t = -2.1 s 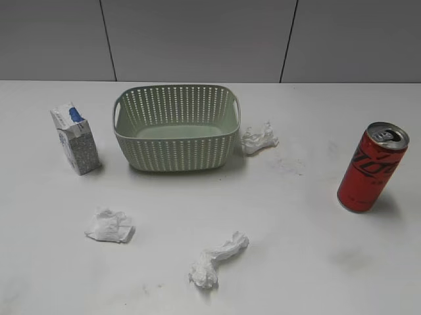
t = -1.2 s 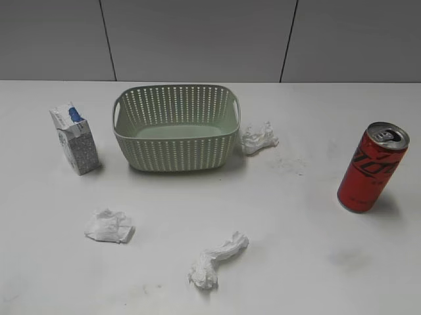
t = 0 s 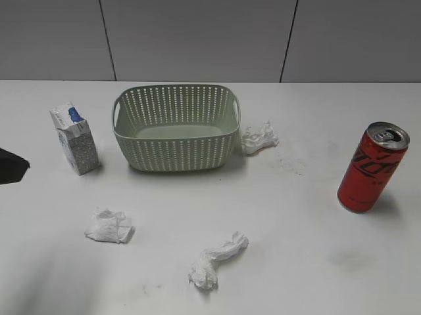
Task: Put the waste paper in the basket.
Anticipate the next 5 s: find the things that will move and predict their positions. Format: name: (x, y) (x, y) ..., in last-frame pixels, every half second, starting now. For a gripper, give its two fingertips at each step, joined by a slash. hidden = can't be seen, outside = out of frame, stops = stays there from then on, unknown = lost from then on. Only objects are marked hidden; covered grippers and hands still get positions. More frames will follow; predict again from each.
folded white tissue wad: (110, 226) (110, 226) (110, 226) (111, 230) (112, 203) (114, 163) (160, 99) (191, 113) (200, 128) stops
robot's left gripper: outside/(16, 171) (70, 173)/(91, 203) (97, 195)/(115, 222) (105, 206)/(125, 229) (111, 229)/(112, 230) (120, 155)/(120, 156) (171, 73)/(171, 74) (165, 82)/(191, 99) (144, 75)/(173, 91) (28, 47)/(67, 57) outside

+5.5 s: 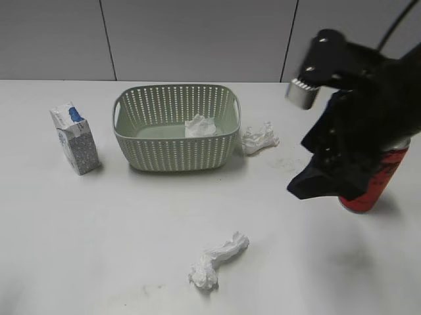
long twisted white tissue: (216, 259) (216, 259) (216, 259) (215, 251) (205, 221) (170, 102) (158, 77) (154, 129) stops
robot's right gripper: (298, 190)/(310, 151) (224, 232)/(224, 189) (230, 257)/(222, 220) (232, 261)/(224, 229) (222, 237)/(222, 237) (148, 83)/(148, 83) (172, 96)/(177, 94) (162, 120)/(196, 109) (178, 72)/(200, 50) (281, 80)/(291, 51) (284, 123)/(286, 97)

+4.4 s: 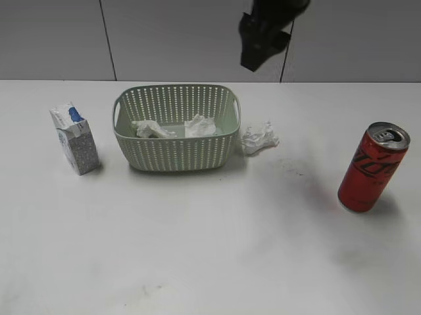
crumpled white tissue: (259, 140) (259, 140) (259, 140) (257, 136) (257, 113) (232, 62) (199, 99) (171, 133) stops
robot's right gripper: (255, 62)/(269, 33) (297, 101)/(301, 74) (262, 141)/(264, 117) (257, 154)/(258, 136) (263, 121)/(263, 119) (227, 65)/(228, 63) (170, 86)/(172, 83) (180, 108)/(202, 87) (296, 81)/(327, 71) (392, 99)/outside outside

